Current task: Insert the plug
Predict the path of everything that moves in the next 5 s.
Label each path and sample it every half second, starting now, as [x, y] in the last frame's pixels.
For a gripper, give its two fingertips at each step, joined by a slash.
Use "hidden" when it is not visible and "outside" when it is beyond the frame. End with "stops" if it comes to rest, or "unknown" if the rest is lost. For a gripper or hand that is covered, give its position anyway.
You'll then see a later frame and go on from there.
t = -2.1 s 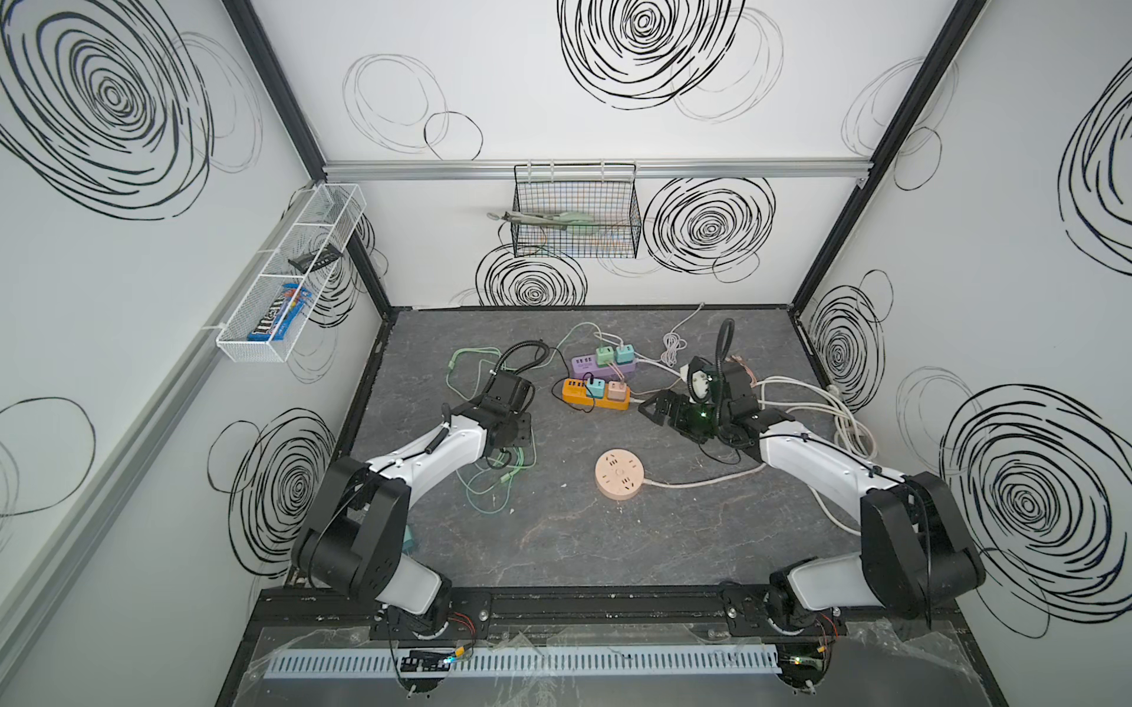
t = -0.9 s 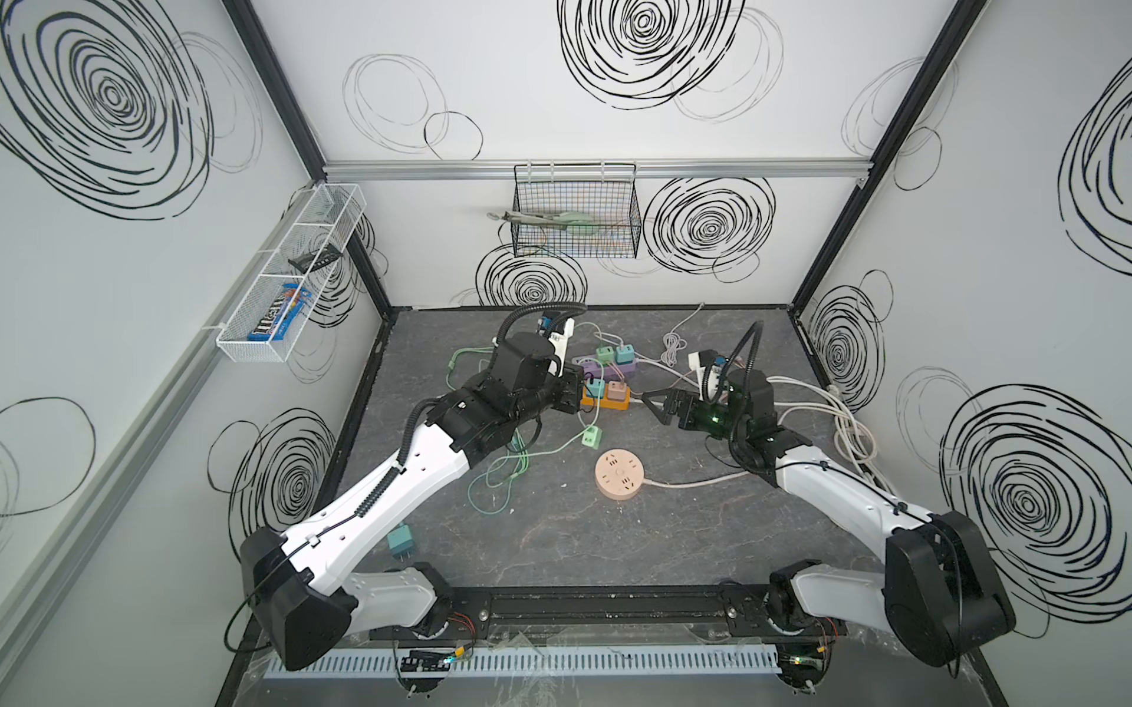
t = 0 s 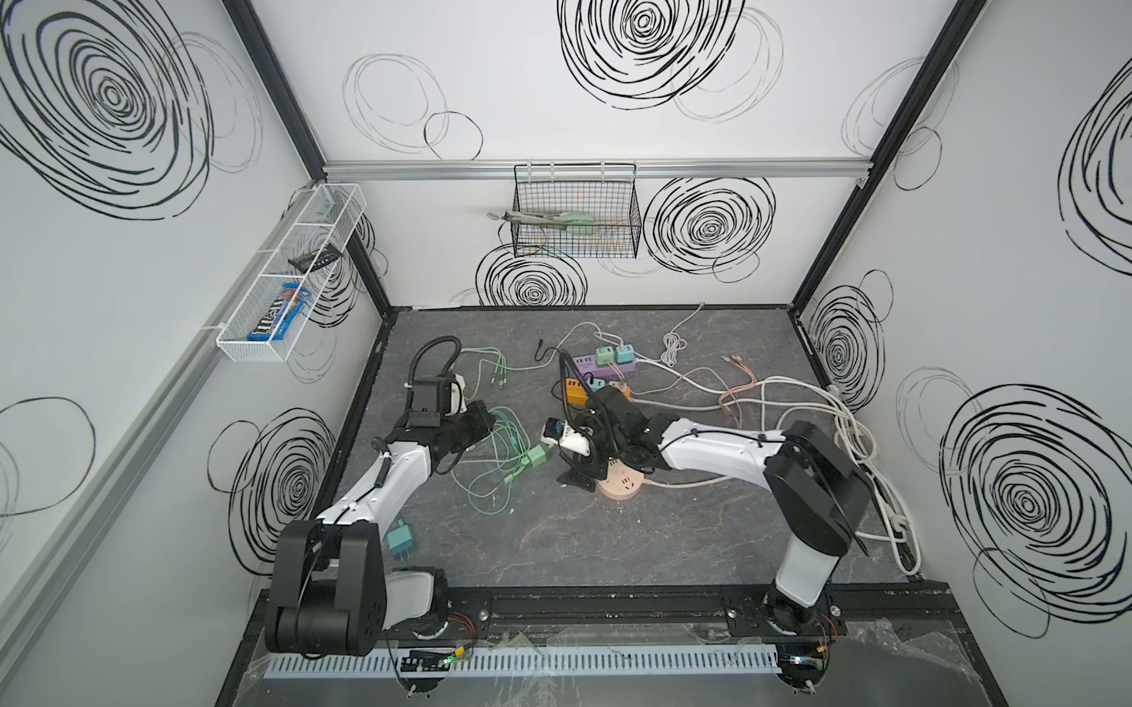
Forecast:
green plug with cable: [534, 456] [526, 454] [522, 452] [535, 442] [593, 407] [610, 399] [617, 393] [620, 390] [616, 392] [613, 388] [619, 375]
left gripper: [490, 415]/[492, 428] [483, 421]/[485, 433] [483, 421]/[485, 433] [494, 413]/[495, 427] [535, 391]/[530, 419] [550, 403]/[543, 435] [541, 420]/[533, 448] [531, 433]/[520, 454] [517, 434]/[505, 444] [498, 427]/[491, 437] [503, 363]/[497, 376]
right gripper: [545, 442]/[559, 481] [522, 445]/[532, 474] [520, 445]/[529, 467] [534, 435]/[540, 453] [595, 399]/[596, 419] [617, 393]/[611, 412] [624, 387]/[617, 406] [627, 384]/[620, 404] [623, 387]/[616, 407] [620, 383]/[613, 402] [626, 371]/[618, 390]

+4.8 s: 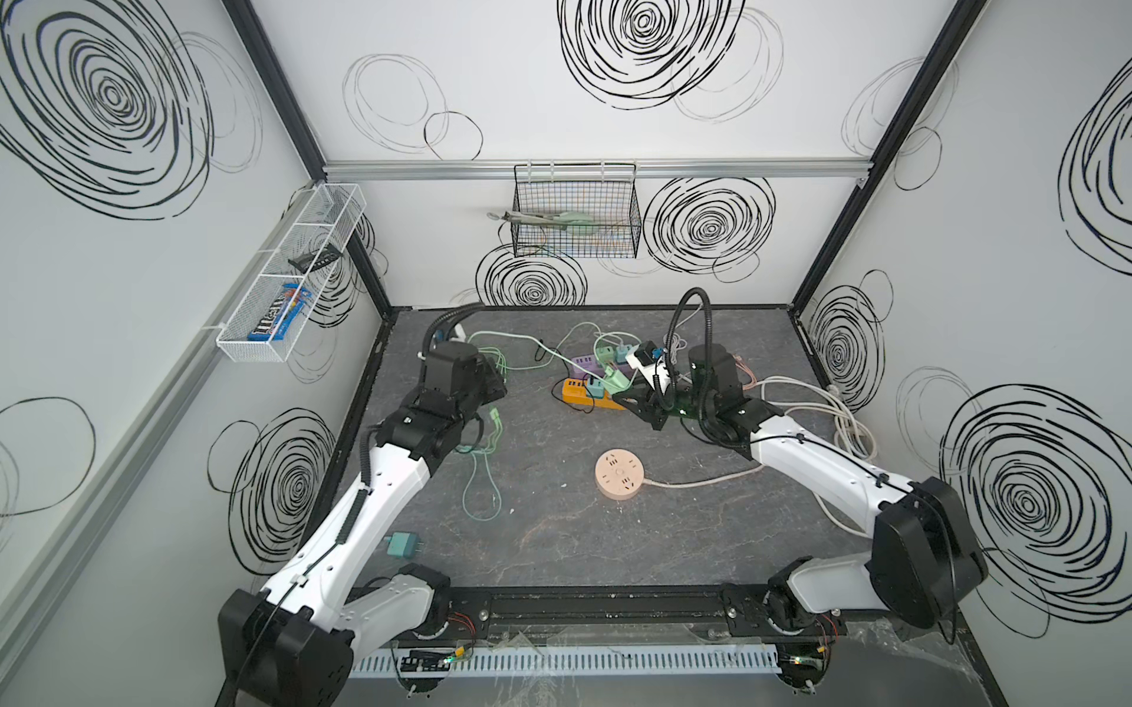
green plug with cable: [615, 382] [624, 366] [626, 378] [627, 390] [627, 398] [626, 396] [624, 394] [613, 399] [615, 419] [609, 429] [607, 430]
left gripper: [504, 380]/[497, 392] [502, 338]/[497, 352] [458, 331]/[452, 342] [414, 324]/[407, 333] [418, 343]/[409, 349] [469, 371]/[458, 386] [508, 377]/[497, 406] [592, 415]/[568, 440] [611, 415]/[586, 435] [609, 422]/[591, 440] [610, 425]/[598, 440]
right gripper: [623, 376]/[614, 396] [631, 362]/[624, 382] [633, 374]/[625, 393] [634, 385]/[626, 405] [634, 392]/[625, 412] [633, 390]/[625, 410] [631, 389]/[626, 408] [620, 394]/[619, 412] [622, 414]/[621, 432] [618, 424]/[616, 440] [617, 424]/[615, 443]

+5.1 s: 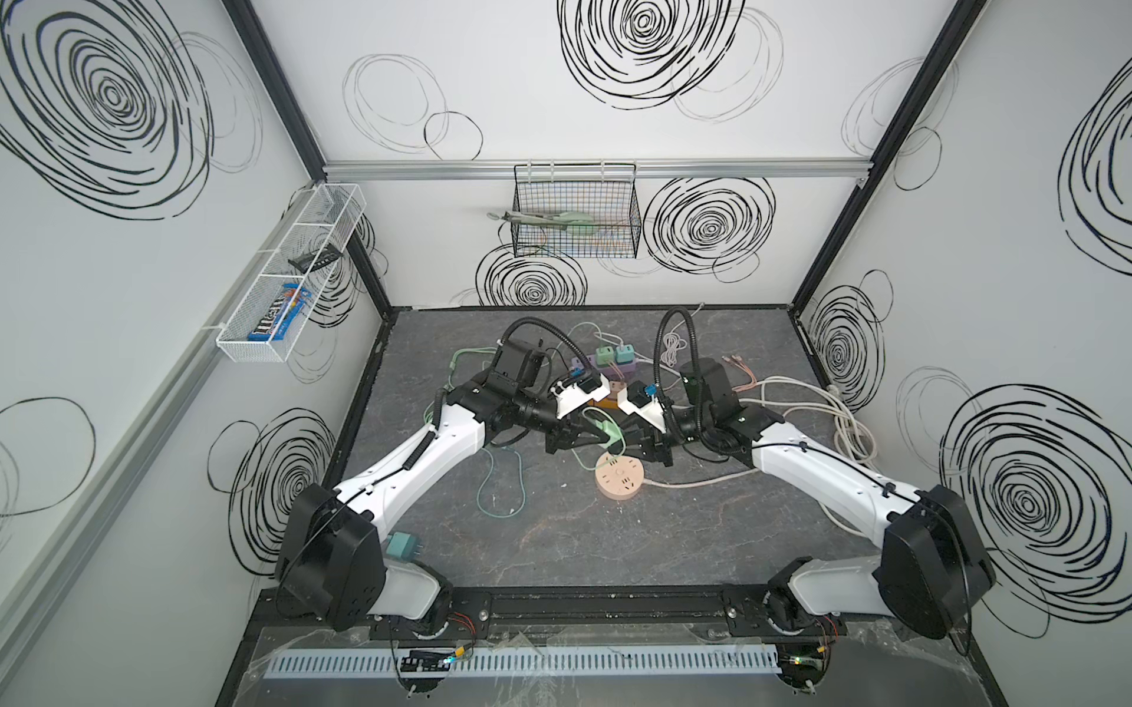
left gripper: [610, 426]/[600, 440] [607, 417]/[596, 431] [607, 410]/[595, 424] [607, 408]/[594, 422] [608, 415]/[595, 429] [612, 430]/[598, 444] [617, 440]/[602, 454] [621, 450]/[605, 464] [624, 453]/[608, 467] stops
right gripper: [617, 424]/[615, 444] [624, 422]/[611, 461] [632, 414]/[615, 445] [630, 411]/[613, 434] [621, 424]/[605, 442] [623, 435]/[609, 455] [629, 442]/[613, 461] [634, 450]/[617, 468] stops

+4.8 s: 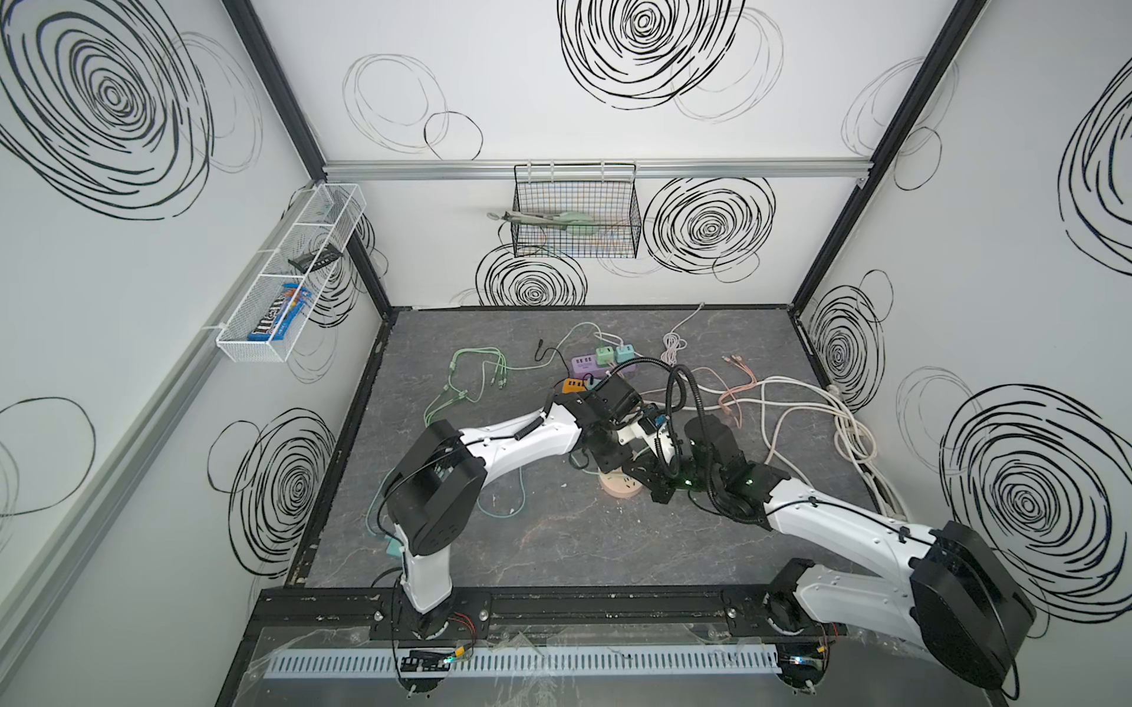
round pink power socket: [621, 472] [623, 470] [612, 447] [605, 430] stops
left gripper: [631, 452]/[615, 467] [631, 452]/[615, 467] [621, 430]/[604, 442] [600, 408]/[585, 422] [547, 388]/[541, 413] [490, 403]/[483, 428] [440, 448]/[419, 460] [421, 485]/[396, 488] [418, 520]/[393, 518] [420, 545]/[395, 539] [482, 454]/[465, 453]
right gripper: [639, 451]/[623, 468] [644, 447]/[628, 463] [635, 432]/[619, 447] [630, 419]/[613, 434] [638, 415]/[618, 431] [637, 410]/[647, 442] [646, 405]/[659, 438] [647, 404]/[662, 438] [645, 405]/[659, 440] [642, 407]/[656, 442] [634, 413]/[648, 445]

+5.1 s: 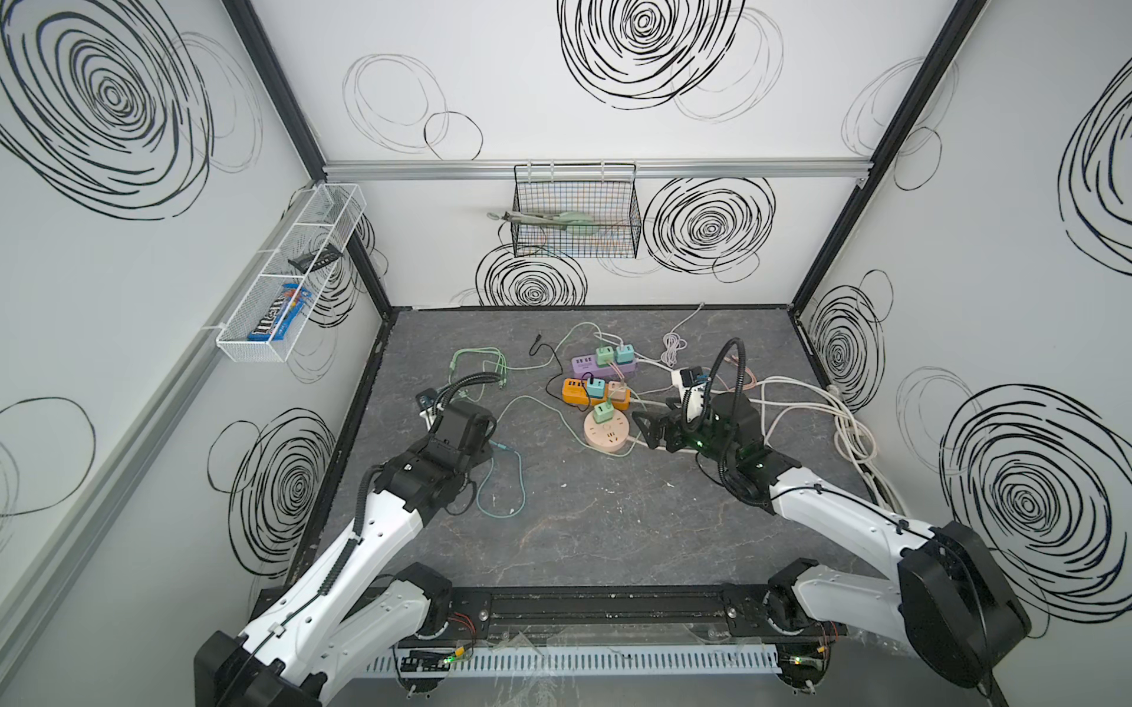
teal plug with cable: hidden [542, 379] [552, 329] [544, 297] [535, 297] [524, 309] [600, 338] [653, 364] [663, 411] [667, 449] [648, 445]
left gripper: [490, 442]/[474, 442] [552, 386]/[537, 385] [565, 340]/[548, 337] [558, 309]/[540, 306] [549, 307]/[531, 306] [538, 320]/[520, 318] [612, 352]/[596, 345] [660, 378]/[646, 364] [666, 424]/[656, 408] [667, 462]/[661, 444] [648, 457]/[644, 439]
right gripper: [633, 414]/[647, 445] [606, 439]/[630, 467] [572, 466]/[604, 489] [543, 471]/[568, 487] [552, 446]/[561, 457] [608, 414]/[615, 422] [693, 364]/[699, 373] [815, 350]/[823, 359] [803, 380]/[811, 391] [784, 399]/[793, 414] [731, 381]/[744, 409]

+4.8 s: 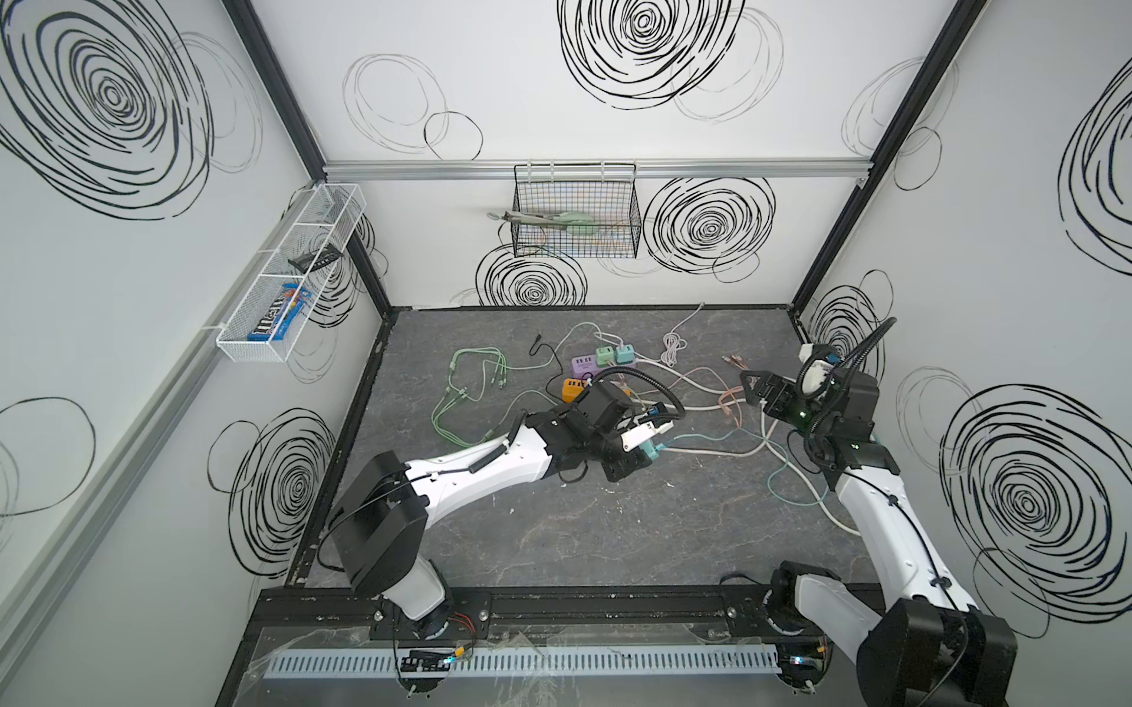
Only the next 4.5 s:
teal plug with cable: [647, 451] [649, 435] [640, 442] [633, 441] [635, 447] [637, 449] [636, 447] [627, 436] [618, 426] [611, 419]
left gripper: [647, 463]/[644, 444] [648, 448]/[643, 430] [638, 454]/[637, 435] [628, 451]/[633, 433] [631, 460]/[635, 440] [635, 463]/[637, 442] [634, 467]/[631, 436] [599, 452]/[596, 421] [564, 436]/[561, 407] [535, 425]/[534, 396]
right gripper: [743, 373]/[750, 401] [708, 396]/[730, 425] [689, 423]/[675, 441] [659, 428]/[648, 449] [654, 431]/[653, 451] [654, 433]/[652, 454] [646, 436]/[647, 452] [633, 426]/[634, 442] [619, 417]/[621, 433] [606, 410]/[611, 426]

